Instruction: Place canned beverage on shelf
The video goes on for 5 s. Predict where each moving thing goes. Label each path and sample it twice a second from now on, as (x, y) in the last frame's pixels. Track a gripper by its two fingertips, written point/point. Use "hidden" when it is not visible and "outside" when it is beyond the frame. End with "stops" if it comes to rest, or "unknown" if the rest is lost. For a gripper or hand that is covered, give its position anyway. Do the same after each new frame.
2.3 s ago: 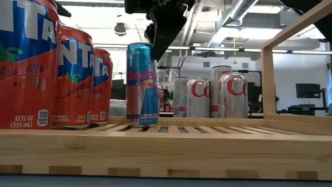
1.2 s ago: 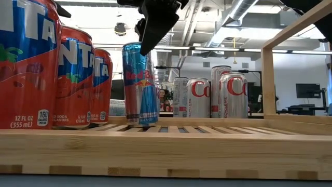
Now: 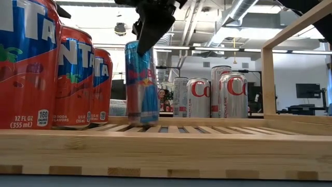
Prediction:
blue and silver Red Bull can: (142, 84) (138, 84) (134, 85) stops
robot's left gripper: (70, 25)/(72, 10) (70, 25)/(72, 10) (70, 25)/(72, 10) (70, 25)/(72, 10) (70, 25)/(72, 10) (70, 25)/(72, 10) (73, 21)/(72, 6) (79, 30)/(84, 24) (94, 41)/(94, 36) (100, 57)/(101, 55) (94, 72)/(96, 72)
robot's right gripper: (139, 52)/(135, 57) (129, 46)/(126, 52) (133, 55)/(130, 61) (134, 56)/(131, 63) (135, 55)/(131, 64) (136, 40)/(132, 52) (150, 14)/(147, 27) (156, 19)/(156, 28) (159, 22)/(158, 31) (162, 23)/(161, 32) (162, 23)/(161, 32)

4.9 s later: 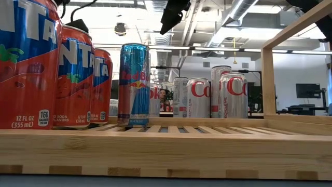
blue and silver Red Bull can: hidden hidden hidden (110, 13) (120, 1) (126, 15) (129, 32) (127, 39) (127, 37) (129, 35) (129, 39)
robot's left gripper: (95, 70)/(97, 69) (96, 72)/(97, 71) (105, 39)/(104, 39) outside outside outside outside outside outside outside outside
robot's right gripper: (162, 23)/(161, 32) (163, 23)/(161, 33) (170, 24)/(166, 34) outside/(177, 6) outside outside outside outside outside outside outside

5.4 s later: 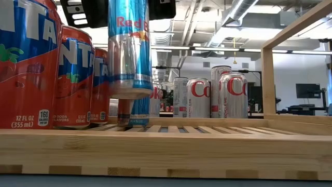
blue and silver Red Bull can: (130, 42) (127, 51) (130, 56) (133, 60) (131, 64) (130, 66) (128, 70) (128, 73) (130, 76) (132, 79) (131, 79)
robot's left gripper: outside (150, 2)/(112, 1) (156, 9)/(120, 7) (156, 16)/(121, 15) (154, 20)/(119, 18) (153, 22)/(119, 20) (151, 28)/(116, 25) (153, 28)/(118, 26) (161, 31)/(121, 27) (164, 29)/(124, 25) (159, 10)/(121, 4)

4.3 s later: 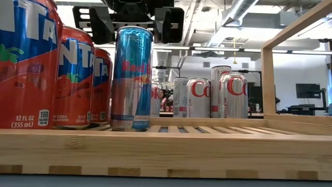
robot's left gripper: (160, 32)/(119, 28) (161, 22)/(122, 15) outside outside outside outside outside outside outside outside outside
robot's right gripper: outside outside outside (183, 6)/(185, 30) (152, 40)/(160, 61) (139, 62)/(154, 79) (129, 64)/(146, 79) (129, 61)/(149, 79) (128, 53)/(147, 74) (138, 50)/(158, 68) outside/(167, 12)

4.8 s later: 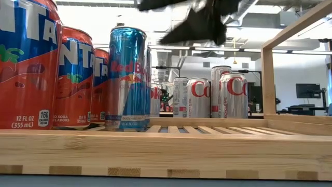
robot's left gripper: outside outside outside (145, 44)/(144, 41) (147, 66)/(147, 63) (146, 75)/(146, 73) (147, 81)/(147, 80) (146, 82)/(146, 82) (148, 81)/(148, 81) (146, 73)/(146, 73) (133, 58)/(134, 54)
robot's right gripper: (143, 15)/(159, 41) (166, 11)/(178, 22) (172, 13)/(181, 23) (176, 19)/(185, 28) (176, 17)/(185, 26) (179, 21)/(187, 30) (179, 21)/(187, 30) (180, 21)/(188, 30) (180, 21)/(188, 30) (181, 22)/(188, 31) (171, 32)/(181, 36)

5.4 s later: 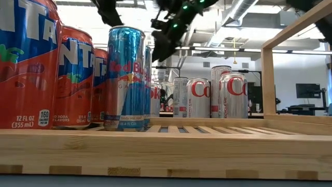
blue and silver Red Bull can: hidden hidden hidden hidden hidden hidden hidden (178, 44) (175, 19) (200, 37) (200, 63)
robot's left gripper: (122, 28)/(123, 22) outside outside outside outside outside outside outside outside outside outside
robot's right gripper: (151, 60)/(159, 60) (140, 71)/(148, 69) (136, 77)/(146, 76) (138, 84)/(147, 83) (142, 85)/(145, 84) (140, 77)/(144, 77) (154, 49)/(160, 48) (180, 25)/(188, 26) outside/(190, 3) (199, 19)/(211, 23) (199, 39)/(212, 40)

